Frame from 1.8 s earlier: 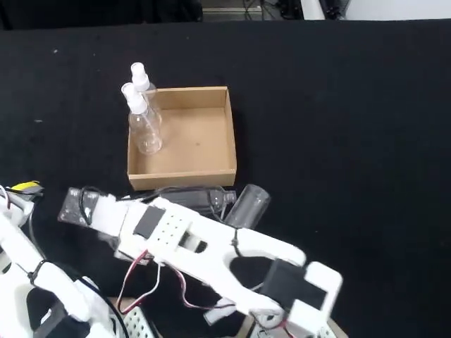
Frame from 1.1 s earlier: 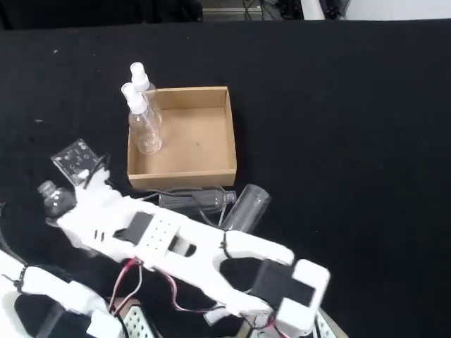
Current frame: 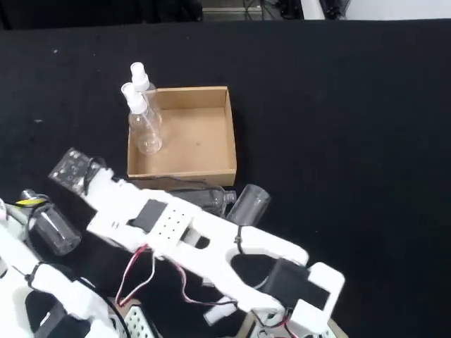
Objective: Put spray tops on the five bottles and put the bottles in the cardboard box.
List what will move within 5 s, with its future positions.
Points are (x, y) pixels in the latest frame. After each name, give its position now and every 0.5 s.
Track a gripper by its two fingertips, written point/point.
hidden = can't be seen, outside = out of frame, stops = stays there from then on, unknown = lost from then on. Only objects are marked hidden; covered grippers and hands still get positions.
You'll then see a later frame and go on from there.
clear plastic bottle: (52, 224) (52, 224) (52, 224) (52, 224) (51, 226) (41, 233) (37, 244) (38, 246) (38, 245) (29, 249) (21, 252)
left gripper: (13, 194)/(46, 199) (21, 199)/(61, 199) (19, 200)/(64, 197) (19, 204)/(68, 198) (23, 214)/(70, 205) (20, 230)/(62, 221) (18, 248)/(55, 240) (20, 252)/(58, 243) (22, 251)/(64, 244) (14, 255)/(54, 250) (4, 252)/(39, 247)
right gripper: (92, 229)/(114, 196) (110, 222)/(137, 184) (129, 215)/(157, 178) (148, 208)/(175, 171) (166, 201)/(194, 164) (174, 200)/(202, 164) (174, 201)/(202, 165) (174, 201)/(202, 165) (174, 201)/(202, 165) (174, 201)/(202, 165) (194, 221)/(215, 180)

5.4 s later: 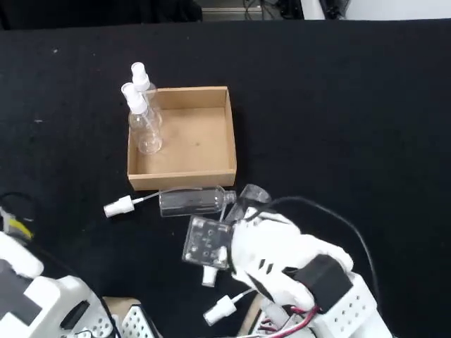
white spray top: (214, 254) (214, 254) (214, 254) (214, 253) (214, 253) (214, 252) hidden hidden hidden hidden (316, 120)
clear plastic bottle: (243, 218) (243, 218) (243, 218) (243, 218) (244, 218) (245, 218) (248, 220) stops
left gripper: (0, 243)/(32, 237) (0, 235)/(29, 228) outside outside outside outside outside outside outside (5, 215)/(25, 211) (56, 166)/(94, 164)
right gripper: (229, 255)/(238, 204) (229, 274)/(215, 234) (232, 276)/(203, 252) (228, 274)/(200, 257) (223, 272)/(199, 260) (217, 267)/(198, 259) (212, 254)/(199, 242) (207, 241)/(200, 226) (208, 199)/(211, 185) (238, 141)/(253, 133) (309, 103)/(333, 103)

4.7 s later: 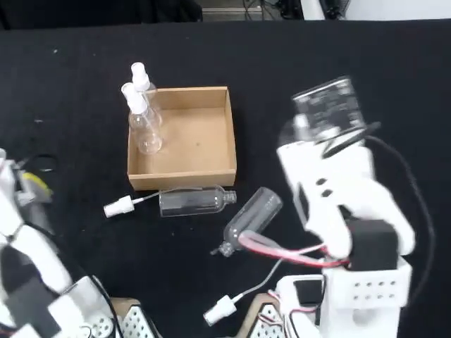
clear plastic bottle: (32, 210) (100, 173) (132, 180) (145, 180) (156, 175) (158, 165) (158, 155) stops
white spray top: (297, 135) (328, 110) (269, 95) (237, 76) (226, 65) (195, 89) (177, 91) (167, 96) (158, 101) hidden hidden
left gripper: (14, 196)/(51, 192) (83, 146)/(123, 144) (116, 161)/(156, 160) (131, 159)/(171, 165) (141, 153)/(180, 164) (144, 142)/(183, 152) (142, 132)/(184, 140) stops
right gripper: (288, 124)/(307, 120) (323, 89)/(350, 92) (263, 76)/(291, 75) (229, 58)/(258, 54) (217, 48)/(248, 42) (181, 76)/(211, 63) (161, 78)/(187, 65) (151, 87)/(175, 72) (140, 95)/(164, 78) (134, 106)/(161, 95) (139, 102)/(147, 92)

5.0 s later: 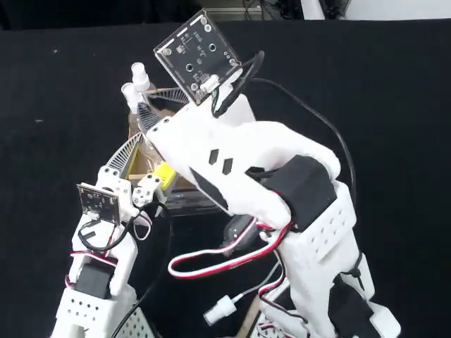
clear plastic bottle: (158, 155) (158, 155) (139, 150) (134, 145) (137, 144) (141, 148) (142, 149) (142, 150) (141, 150) (143, 153) (145, 156)
white spray top: hidden (153, 134) (132, 128) (125, 123) (129, 121) (134, 126) (136, 128) (135, 128) (130, 127) (134, 132) (137, 137)
left gripper: (142, 132)/(184, 140) (142, 132)/(184, 139) (121, 129)/(163, 134) (115, 124)/(156, 126) (119, 123)/(158, 126) (124, 130)/(161, 133) (125, 132)/(162, 135) (125, 133)/(161, 136) (121, 134)/(158, 134) (122, 136)/(163, 137) (122, 138)/(169, 140)
right gripper: (139, 102)/(147, 92) (283, 89)/(296, 86) (304, 134)/(319, 132) (289, 153)/(303, 151) (284, 157)/(298, 156) stops

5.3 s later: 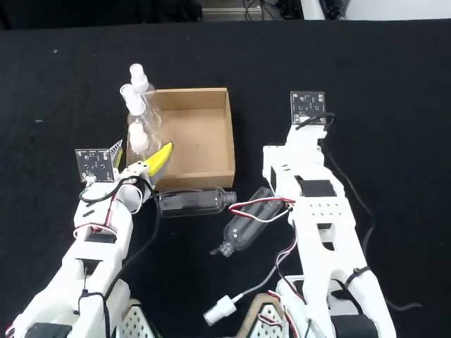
left gripper: (123, 139)/(172, 142) (123, 139)/(172, 142) (119, 144)/(169, 146) (114, 148)/(167, 149) (102, 159)/(155, 157) (95, 173)/(148, 170) (97, 184)/(149, 180) (97, 186)/(149, 185) (87, 187)/(140, 184) (78, 188)/(131, 183) (76, 189)/(129, 182)
right gripper: (284, 158)/(298, 156) (284, 158)/(298, 156) (284, 158)/(298, 156) (284, 158)/(298, 156) (284, 158)/(298, 156) (284, 158)/(298, 156) (283, 157)/(301, 153) (282, 186)/(304, 166) (277, 222)/(268, 189) (268, 231)/(246, 203) (265, 236)/(249, 209)

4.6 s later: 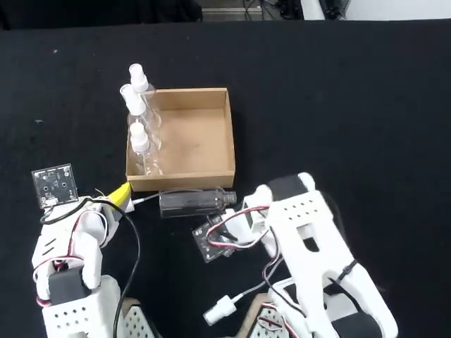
clear plastic bottle: (251, 220) (254, 226) (271, 217) (339, 165) (377, 173) (374, 173) (373, 173) (372, 171) stops
left gripper: (76, 189)/(129, 182) (76, 189)/(129, 182) (76, 189)/(129, 182) (76, 189)/(129, 182) (76, 189)/(129, 182) (76, 189)/(129, 182) (76, 189)/(129, 182) (76, 189)/(129, 182) (81, 189)/(132, 187) (93, 191)/(138, 197) (105, 193)/(145, 208)
right gripper: (266, 231)/(243, 206) (265, 237)/(251, 210) (277, 228)/(275, 201) (333, 174)/(354, 157) (365, 166)/(393, 171) (366, 159)/(394, 170) (366, 155)/(395, 168) (366, 151)/(395, 164) (365, 147)/(394, 159) (362, 148)/(392, 157) (360, 149)/(390, 156)

